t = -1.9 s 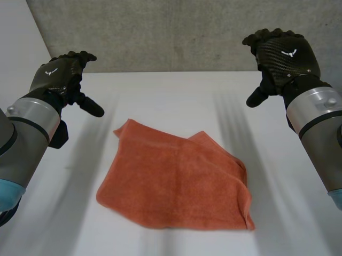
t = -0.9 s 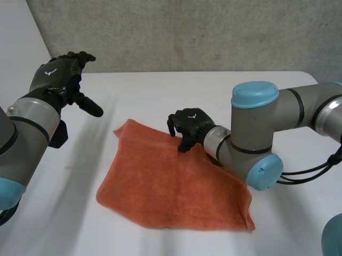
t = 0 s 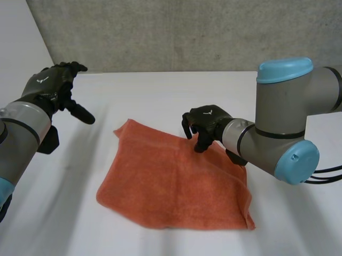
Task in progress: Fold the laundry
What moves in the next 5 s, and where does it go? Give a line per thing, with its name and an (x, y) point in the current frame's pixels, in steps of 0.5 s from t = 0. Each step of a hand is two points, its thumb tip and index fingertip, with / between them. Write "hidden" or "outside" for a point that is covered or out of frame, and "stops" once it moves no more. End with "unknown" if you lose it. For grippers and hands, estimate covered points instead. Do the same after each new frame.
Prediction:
orange towel: (174, 181) (172, 176) (188, 188) (187, 189) (177, 178) (161, 159) (153, 148) (156, 149) (159, 149) (158, 124) (156, 92)
left robot hand: (92, 121)/(85, 69) (99, 141)/(96, 91) (97, 139)/(94, 90) (113, 182)/(115, 151) (120, 191)/(124, 163) (119, 178)/(126, 143) (118, 169)/(128, 133) (115, 165)/(129, 137) (113, 161)/(131, 141) (97, 120)/(113, 102) (79, 70)/(90, 52)
right robot hand: (198, 150)/(189, 137) (183, 151)/(174, 138) (223, 201)/(192, 162) (203, 176)/(177, 151) (204, 165)/(183, 146) (220, 162)/(204, 145) (231, 162)/(218, 145) (236, 164)/(222, 148) (240, 167)/(227, 151) (249, 127)/(238, 111) (260, 76)/(250, 59)

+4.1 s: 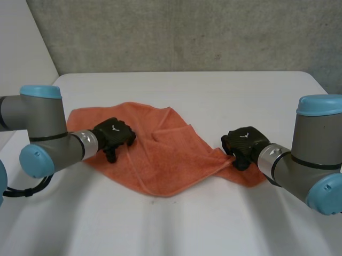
orange towel: (159, 149) (158, 117) (156, 85) (161, 67) (177, 109) (177, 140) (179, 142) (175, 141) (172, 140) (168, 139) (164, 139)
left robot hand: (112, 161)/(131, 142) (94, 110)/(108, 92) (75, 60)/(85, 42) (65, 44)/(73, 24) (81, 131)/(94, 105) (78, 151)/(91, 126) (70, 145)/(81, 120) (66, 139)/(77, 115) (63, 134)/(72, 109) (63, 128)/(72, 104) (64, 121)/(74, 99)
right robot hand: (240, 167)/(228, 152) (252, 117)/(240, 101) (263, 66)/(252, 49) (266, 53)/(254, 33) (250, 147)/(235, 121) (260, 175)/(243, 146) (269, 186)/(244, 158) (265, 188)/(244, 164) (261, 189)/(243, 170) (261, 195)/(242, 177) (262, 202)/(240, 184)

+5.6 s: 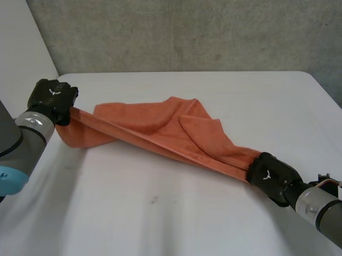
orange towel: (163, 134) (163, 133) (166, 152) (168, 69) (174, 85) (175, 142) (172, 146) (172, 146) (172, 146) (176, 117) (180, 89)
left robot hand: (65, 123)/(74, 101) (65, 125)/(74, 103) (59, 164)/(72, 143) outside (79, 177)/(91, 155) (73, 168)/(86, 134) (66, 176)/(84, 138) (60, 194)/(78, 169) (68, 196)/(83, 174) (54, 137)/(66, 117) (39, 79)/(50, 60)
right robot hand: (263, 190)/(250, 178) (273, 173)/(260, 162) (291, 173)/(274, 159) outside (278, 161)/(266, 143) (290, 160)/(277, 141) (300, 158)/(286, 137) (299, 159)/(285, 139) (298, 160)/(284, 139) outside outside

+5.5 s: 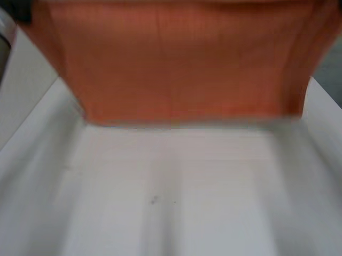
orange towel: (184, 60) (181, 110) (179, 150) (179, 154) (180, 157) (185, 160) (208, 161) (213, 162) (190, 172) (187, 173) (165, 173)
left robot hand: (24, 20)/(33, 3) (29, 110)/(42, 89) (35, 181)/(52, 156) (51, 173)/(68, 142) (67, 166)/(84, 129) (80, 160)/(96, 118) (82, 162)/(98, 119) (81, 160)/(97, 116) (83, 162)/(99, 119) (87, 164)/(104, 120) (87, 160)/(103, 115)
right robot hand: outside outside (318, 181)/(296, 159) (314, 177)/(293, 148) (309, 172)/(290, 137) (311, 167)/(294, 130) (336, 162)/(325, 138) (263, 132)/(242, 106) (235, 167)/(207, 131) (259, 186)/(240, 160) (181, 193)/(154, 166)

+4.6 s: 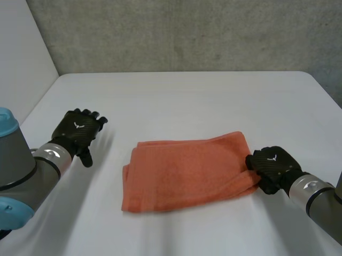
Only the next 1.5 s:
orange towel: (187, 173) (159, 173) (159, 177) (159, 182)
left robot hand: (88, 164)/(105, 121) (87, 159)/(102, 114) (138, 165)/(154, 115) (124, 176)/(137, 127)
right robot hand: (266, 189)/(250, 165) (159, 194)/(130, 166) (191, 173)/(171, 129) (193, 164)/(175, 119)

